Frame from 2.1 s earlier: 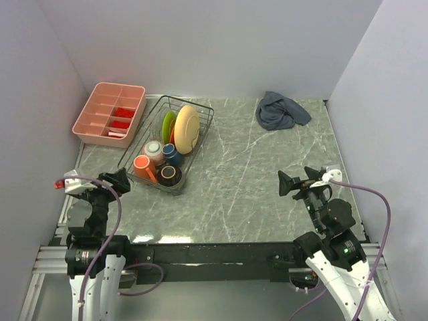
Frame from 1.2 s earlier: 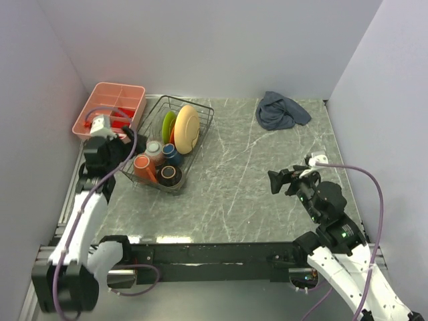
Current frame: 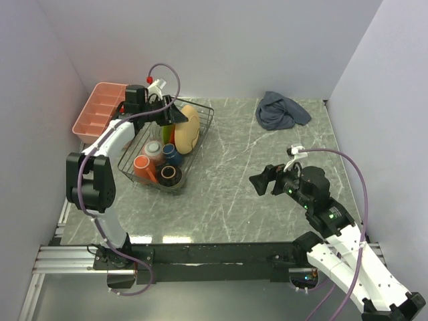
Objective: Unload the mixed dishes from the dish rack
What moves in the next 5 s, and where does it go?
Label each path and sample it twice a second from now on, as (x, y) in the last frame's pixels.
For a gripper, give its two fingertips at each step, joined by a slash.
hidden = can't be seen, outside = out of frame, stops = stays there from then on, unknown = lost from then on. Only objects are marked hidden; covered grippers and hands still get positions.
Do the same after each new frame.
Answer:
large yellow plate: (187, 129) (189, 130) (190, 127) (192, 124) (194, 122) (205, 128) (218, 142) (235, 154) (237, 160) (239, 162) (249, 163)
robot's left gripper: (183, 121)/(188, 120) (188, 124)/(189, 124) (190, 122)/(191, 122) (192, 117)/(192, 117) (194, 113)/(194, 113) (206, 123)/(206, 123) (224, 154)/(225, 155) (239, 181)/(240, 182) (243, 188)/(244, 189) (245, 189)/(245, 190) (241, 173)/(247, 198)
robot's right gripper: (250, 177)/(270, 172) (250, 176)/(269, 172) (250, 176)/(270, 172) (249, 176)/(269, 172) (248, 176)/(268, 171) (251, 172)/(270, 170) (258, 159)/(278, 163) (258, 156)/(280, 162) (256, 161)/(273, 166) (260, 166)/(261, 167) (270, 169)/(271, 169)

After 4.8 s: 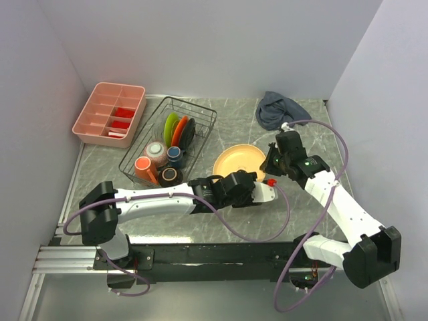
large yellow plate: (241, 164) (261, 161) (279, 156) (295, 151) stops
robot's left gripper: (245, 181)/(248, 195) (226, 155)/(239, 178) (168, 136)/(191, 145) (155, 147)/(178, 154) (155, 149)/(178, 155) (163, 140)/(186, 144) (174, 132)/(196, 134) (181, 129)/(195, 131) (181, 132)/(191, 134) (186, 135)/(190, 136) (187, 133)/(191, 134)
robot's right gripper: (263, 167)/(264, 168) (282, 166)/(283, 167) (295, 165)/(296, 167) (308, 165)/(308, 167) (306, 156)/(313, 173) (303, 159)/(313, 178) (281, 162)/(296, 175) (272, 172)/(287, 181) (268, 176)/(284, 184) stops

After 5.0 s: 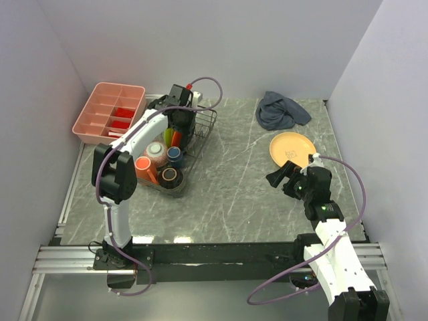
small black plate: (187, 130) (188, 124) (191, 124) (204, 142) (230, 162) (244, 169) (246, 171) (251, 170) (272, 159) (299, 150) (295, 151)
robot's left gripper: (188, 133)/(191, 134) (190, 132)/(192, 132) (193, 130)/(195, 131) (213, 151)/(214, 152) (228, 174)/(229, 176) (242, 180)/(243, 182) (244, 182)/(244, 184) (241, 177)/(243, 192) (215, 154)/(232, 173) (168, 148)/(190, 154) (161, 148)/(184, 154)
robot's right gripper: (267, 176)/(284, 184) (267, 176)/(283, 184) (266, 175)/(282, 183) (265, 168)/(280, 176) (264, 153)/(278, 161) (257, 160)/(270, 170) (252, 172)/(259, 177) (255, 173)/(256, 174) (274, 161)/(276, 163) (306, 153)/(306, 155) (301, 155)/(301, 157)

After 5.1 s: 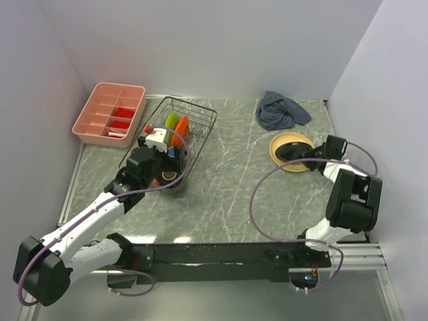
small orange plate: (180, 132) (180, 132) (180, 132) (180, 132) (180, 132) (180, 132) (180, 132) (178, 129) (174, 124) hidden (229, 157)
robot's left gripper: (161, 148)/(183, 154) (159, 147)/(182, 153) (163, 151)/(185, 157) (170, 138)/(192, 141) (169, 133)/(183, 134) (175, 132)/(184, 134) (179, 134)/(183, 135) (179, 129)/(182, 130) (178, 127)/(180, 128) (201, 147)/(203, 149) (226, 167)/(227, 170)
robot's right gripper: (300, 155)/(300, 157) (299, 146)/(306, 159) (298, 145)/(312, 160) (277, 152)/(294, 163) (272, 166)/(288, 176) (270, 168)/(286, 177) (269, 168)/(285, 176) (268, 168)/(284, 176) (267, 167)/(282, 176) (264, 167)/(279, 176) (263, 158)/(275, 167)

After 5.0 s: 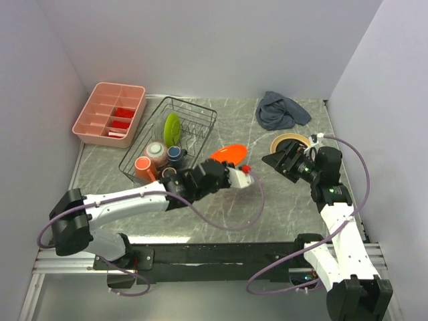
small orange plate: (228, 156) (241, 166) (247, 170) (249, 173) (253, 169) (275, 156) (293, 154) stops
robot's left gripper: (225, 166)/(226, 168) (239, 175)/(239, 177) (247, 179)/(247, 181) (246, 181)/(246, 184) (234, 165)/(239, 185) (190, 138)/(210, 155) (155, 144)/(178, 149) (152, 148)/(175, 153) (153, 149)/(176, 154) (153, 149)/(177, 154) (157, 148)/(180, 153)
robot's right gripper: (263, 158)/(275, 167) (262, 157)/(272, 167) (260, 163)/(269, 172) (261, 173)/(261, 173) (264, 171)/(265, 172) (284, 157)/(285, 158) (306, 158)/(306, 159) (305, 156)/(307, 162) (303, 154)/(309, 166) (299, 152)/(311, 167) (289, 144)/(305, 158)

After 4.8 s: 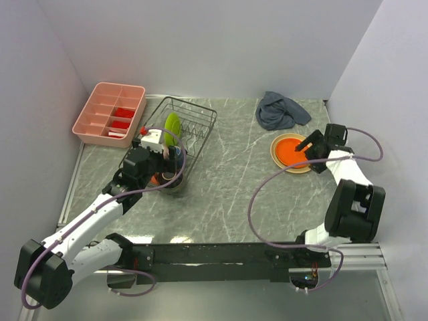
robot's left gripper: (154, 150)/(177, 155) (160, 136)/(183, 139) (157, 130)/(176, 130) (163, 132)/(175, 132) (169, 131)/(175, 132) (172, 129)/(175, 130) (173, 128)/(175, 129) (173, 127)/(175, 127) (175, 123)/(176, 124) (197, 142)/(198, 143) (220, 165)/(220, 166)
robot's right gripper: (297, 150)/(310, 166) (279, 149)/(296, 161) (274, 166)/(291, 175) (273, 171)/(289, 179) (271, 171)/(287, 179) (270, 171)/(286, 179) (269, 171)/(285, 179) (269, 172)/(284, 179) (268, 172)/(283, 179) (266, 170)/(280, 178) (267, 161)/(280, 170)

